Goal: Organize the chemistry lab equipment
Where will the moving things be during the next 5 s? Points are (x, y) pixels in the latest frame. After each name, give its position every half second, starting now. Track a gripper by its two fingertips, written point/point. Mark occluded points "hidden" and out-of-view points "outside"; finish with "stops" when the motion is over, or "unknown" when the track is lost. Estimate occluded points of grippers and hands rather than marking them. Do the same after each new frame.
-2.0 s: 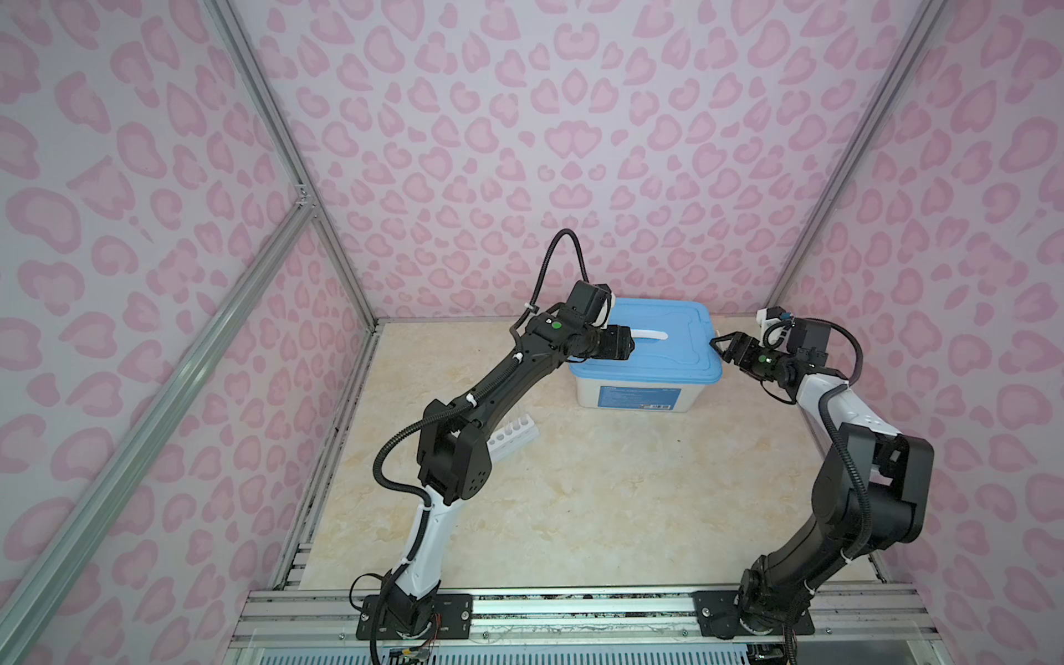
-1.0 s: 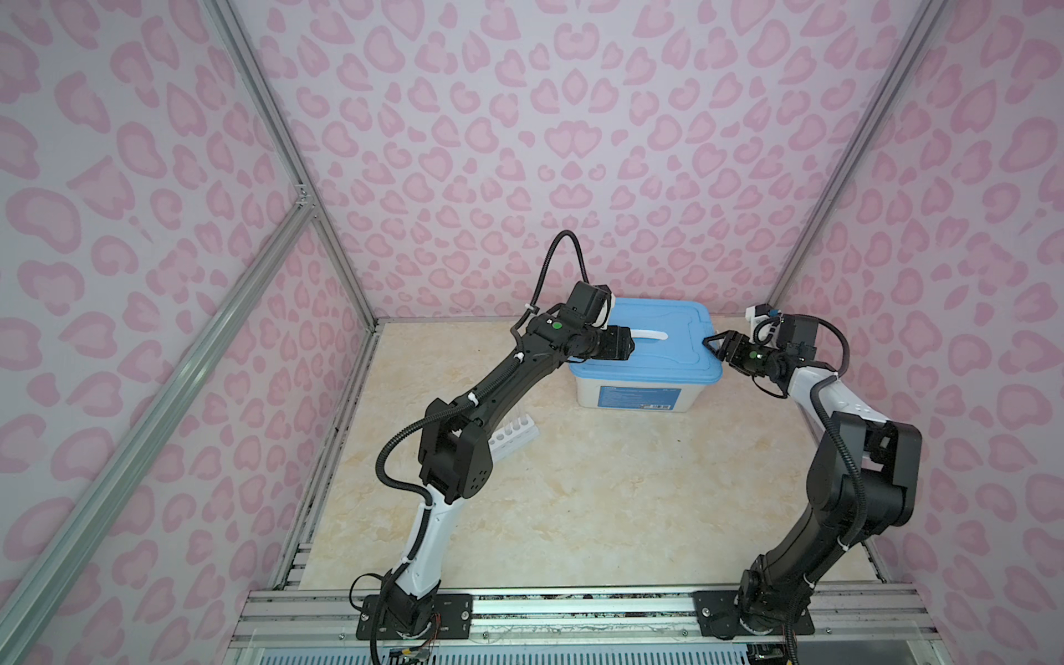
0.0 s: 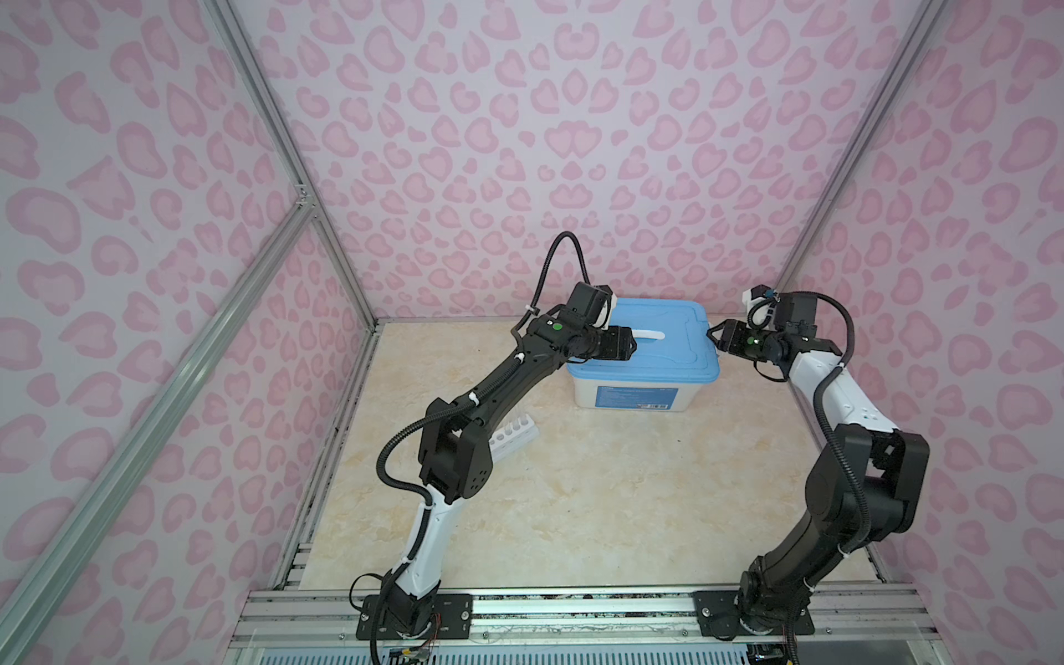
robot's left gripper: (607, 347)/(636, 347) (608, 346)/(637, 347) (609, 346)/(637, 346) (609, 346)/(637, 346) (609, 345)/(638, 346) (610, 345)/(638, 346) (611, 345)/(640, 345) (602, 322)/(633, 324) (533, 324)/(561, 317) (537, 327)/(562, 317) (546, 340)/(569, 328)
robot's right gripper: (708, 333)/(724, 338) (705, 334)/(725, 340) (702, 340)/(718, 344) (702, 340)/(715, 343) (703, 339)/(714, 341) (703, 337)/(713, 338) (705, 338)/(715, 339) (699, 327)/(713, 327) (635, 328)/(649, 324) (593, 343)/(606, 338) (591, 345)/(604, 340)

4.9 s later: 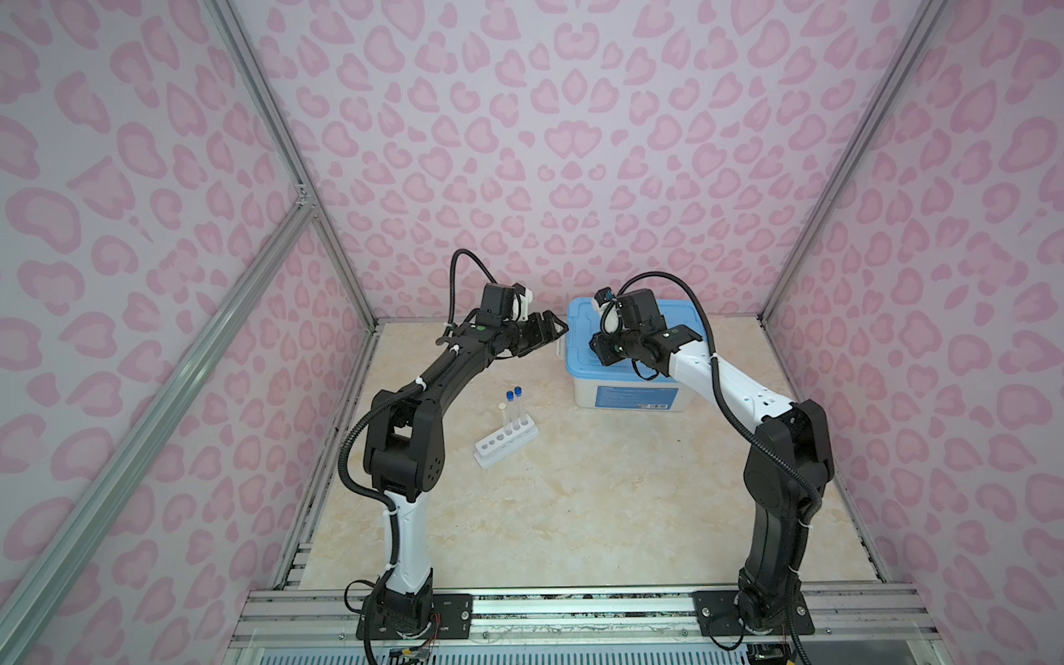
robot's left gripper: (543, 340)/(567, 327) (554, 345)/(577, 334) (563, 347)/(582, 337) (564, 342)/(577, 336) (564, 341)/(579, 336) (565, 339)/(579, 336) (567, 340)/(580, 337) (567, 339)/(580, 337) (568, 338)/(582, 337) (567, 329)/(587, 328) (524, 296)/(555, 296)
robot's right gripper: (591, 346)/(604, 340) (593, 345)/(606, 340) (597, 347)/(610, 342) (596, 346)/(609, 342) (596, 346)/(608, 342) (597, 346)/(610, 341) (599, 345)/(611, 341) (600, 345)/(612, 341) (599, 344)/(611, 341) (600, 342)/(612, 339) (615, 327)/(630, 323)

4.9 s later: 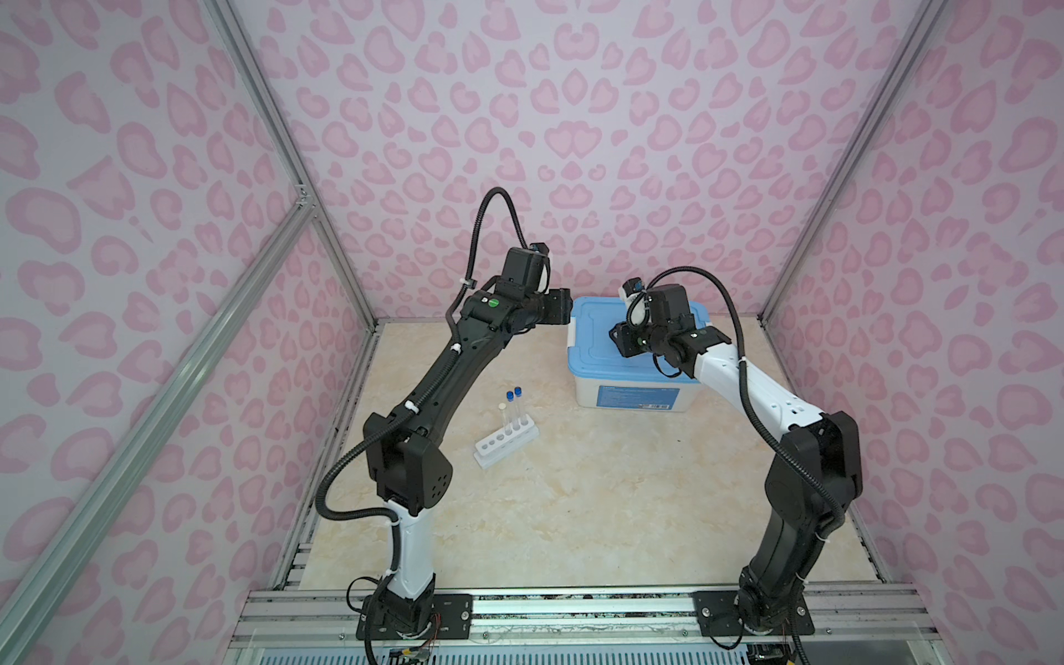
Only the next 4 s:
robot's left gripper: (543, 303)/(572, 303) (422, 326)/(465, 320) (377, 398)/(423, 381) (385, 425)/(428, 409) (396, 416)/(437, 406) stops
robot's right gripper: (610, 334)/(624, 330) (644, 329)/(675, 321) (712, 379)/(759, 384) (730, 422)/(776, 436) (723, 406)/(766, 419) (718, 409)/(758, 419) (710, 402)/(753, 410) (709, 402)/(751, 409) unknown

